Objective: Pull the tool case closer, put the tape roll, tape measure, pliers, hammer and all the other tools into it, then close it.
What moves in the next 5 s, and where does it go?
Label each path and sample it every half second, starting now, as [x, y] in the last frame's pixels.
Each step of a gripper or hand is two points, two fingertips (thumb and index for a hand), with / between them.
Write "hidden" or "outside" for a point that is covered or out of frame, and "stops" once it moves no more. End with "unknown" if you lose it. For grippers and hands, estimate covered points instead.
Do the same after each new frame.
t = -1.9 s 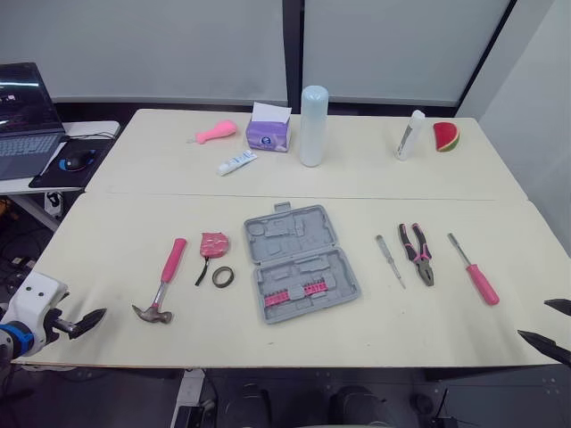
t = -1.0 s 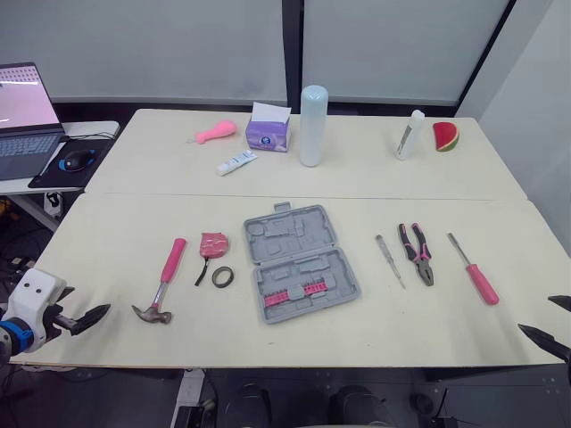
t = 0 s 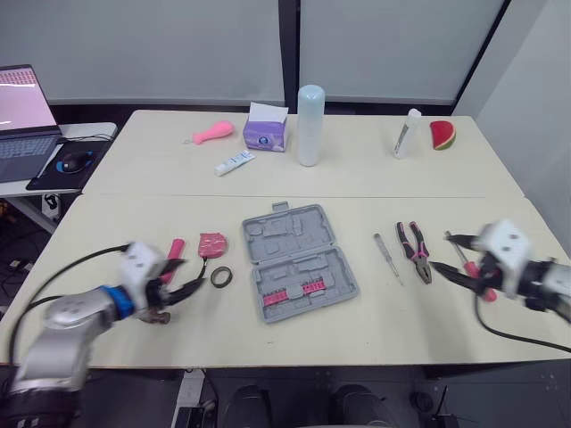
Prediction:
gray tool case: [301, 263] [298, 261] [298, 261] [305, 273] [312, 284] [318, 295] [322, 305] [327, 315] [327, 320] stops
left gripper: [186, 260]/[205, 278] [236, 268]/[240, 270] [246, 266]/[250, 269] [256, 273]/[259, 276] [265, 280]/[268, 282] [272, 288]/[275, 290] [275, 297]/[279, 299] [278, 306]/[282, 309] [277, 310]/[281, 313] [277, 310]/[280, 313] [221, 269]/[225, 272]
right gripper: [446, 237]/[429, 262] [368, 238]/[370, 241] [347, 241]/[349, 243] [350, 257]/[352, 260] [354, 274]/[354, 276] [358, 287]/[358, 290] [363, 297]/[363, 300] [368, 307]/[368, 309] [368, 310]/[368, 313] [367, 309]/[368, 312] [422, 286]/[422, 289]
human hand: outside outside [2, 164]/[14, 164] [24, 157]/[42, 157] [47, 150]/[71, 150] [61, 146]/[88, 145] [62, 147]/[89, 146] [62, 147]/[90, 146] [0, 147]/[11, 141] outside outside

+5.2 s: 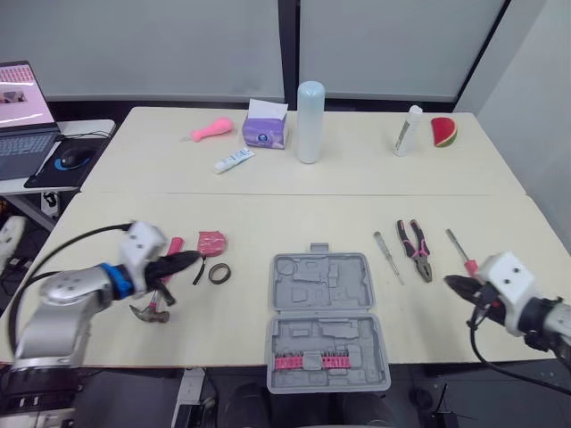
black tape roll: [221, 273] [221, 273] [221, 273] [221, 273] [221, 273] [221, 273] [221, 273] [246, 267] [270, 262] [285, 260] [288, 262]
left gripper: [198, 252]/[203, 255] [128, 294]/[152, 296] [77, 329]/[116, 334] [114, 324]/[142, 346] [182, 278]/[188, 305] [221, 267]/[222, 290] [227, 272]/[228, 290] [252, 266]/[252, 281] [277, 261]/[276, 272] [292, 255]/[292, 266] [294, 249]/[295, 264]
right gripper: [444, 277]/[444, 280] [502, 298]/[482, 310] [526, 306]/[495, 330] [425, 267]/[414, 314] [375, 259]/[370, 307] [363, 262]/[356, 309] [360, 263]/[353, 310] [367, 264]/[357, 308] [374, 264]/[360, 306] [379, 265]/[362, 305] [379, 267]/[363, 306]

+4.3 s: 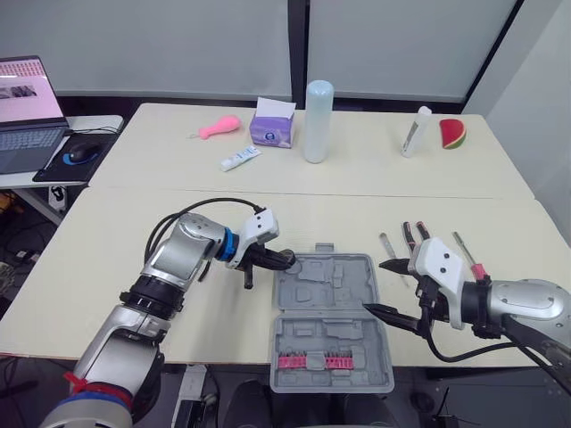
left gripper: [292, 258]/[291, 267] [293, 252]/[294, 265] [295, 246]/[297, 263] [296, 240]/[301, 261] [303, 252]/[304, 263] [303, 258]/[304, 266] [277, 234]/[278, 242] [206, 267]/[221, 275] [127, 316]/[158, 325] [139, 301]/[175, 308] [175, 270]/[211, 275]
right gripper: [378, 265]/[362, 305] [379, 266]/[363, 306] [379, 267]/[363, 307] [380, 268]/[364, 308] [380, 266]/[363, 305] [380, 265]/[363, 304] [388, 251]/[368, 290] [442, 272]/[414, 302] [508, 302]/[471, 322] [469, 287]/[441, 316] [403, 259]/[391, 305]

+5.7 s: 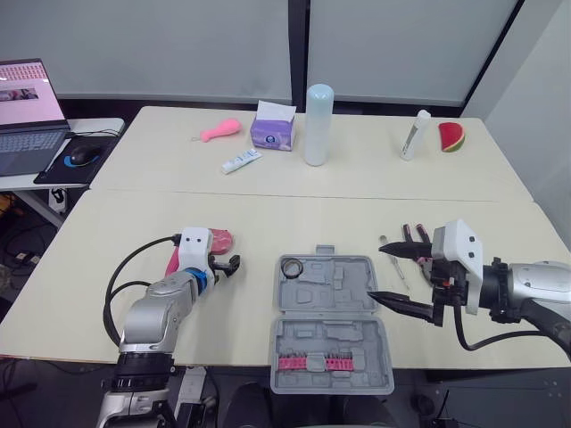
pink tape measure: [218, 242] [218, 242] [215, 250] [214, 264] [219, 298] [219, 317] [218, 320] stops
left gripper: [204, 256]/[238, 256] [205, 259]/[236, 259] [210, 266]/[227, 267] [213, 279]/[218, 281] [212, 316]/[216, 320] [206, 336]/[210, 341] [199, 325]/[211, 346] [172, 301]/[184, 345] [207, 293]/[203, 338] [220, 300]/[214, 342] [218, 302]/[216, 342]
right gripper: [377, 250]/[367, 293] [376, 248]/[365, 292] [375, 249]/[364, 293] [374, 252]/[364, 298] [373, 266]/[366, 316] [367, 280]/[365, 334] [368, 277]/[365, 332] [368, 277]/[365, 333] [346, 279]/[345, 338] [339, 281]/[339, 341] [338, 282]/[338, 342]

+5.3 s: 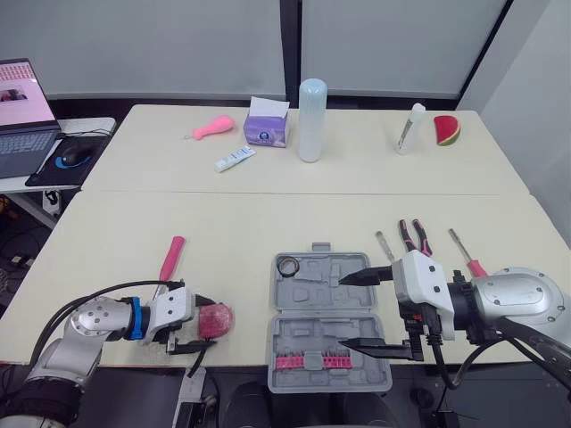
pink tape measure: [215, 320] [246, 302] [274, 291] [289, 289] [294, 290] [327, 301] [395, 328] [425, 338] [414, 327] stops
left gripper: [218, 304]/[217, 342] [248, 284]/[247, 323] [276, 271]/[274, 311] [293, 270]/[290, 311] [297, 270]/[294, 312] [286, 278]/[281, 327] [281, 289]/[272, 346] [294, 297]/[282, 358] [304, 300]/[293, 362] [308, 299]/[298, 362] [309, 297]/[299, 359]
right gripper: [338, 283]/[338, 342] [352, 284]/[342, 331] [337, 286]/[323, 310] [301, 288]/[292, 290] [299, 287]/[292, 289] [331, 298]/[324, 300] [397, 325]/[391, 326] [426, 334]/[421, 336] [414, 325]/[408, 327] [429, 327]/[425, 329] [431, 305]/[426, 341]

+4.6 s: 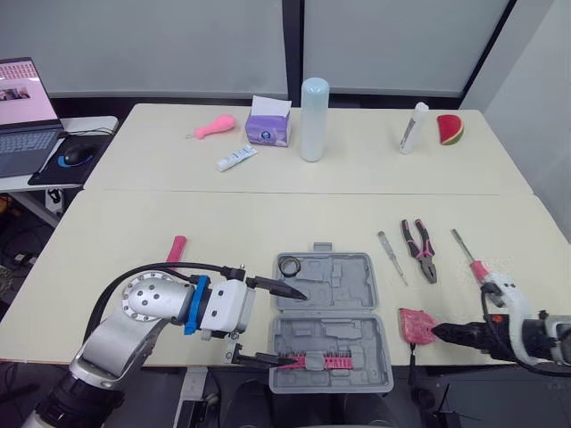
pink tape measure: [418, 326] [416, 325] [416, 325] [416, 325] [414, 324] [415, 311] [418, 280] [377, 267] [356, 267] [354, 267] [351, 266]
left gripper: [309, 299]/[298, 361] [310, 296]/[300, 358] [313, 304]/[302, 367] [317, 306]/[305, 369] [318, 306]/[306, 370] [311, 297]/[303, 357] [295, 272]/[294, 325] [282, 259]/[285, 307] [282, 258]/[288, 305] [285, 261]/[291, 308] [288, 263]/[294, 311]
right gripper: [435, 328]/[431, 330] [430, 299]/[425, 344] [424, 304]/[426, 348] [419, 306]/[423, 349] [414, 308]/[417, 345] [413, 296]/[413, 330] [418, 264]/[417, 300] [379, 254]/[380, 283] [359, 255]/[360, 281] [358, 251]/[358, 276] [357, 247]/[356, 271]

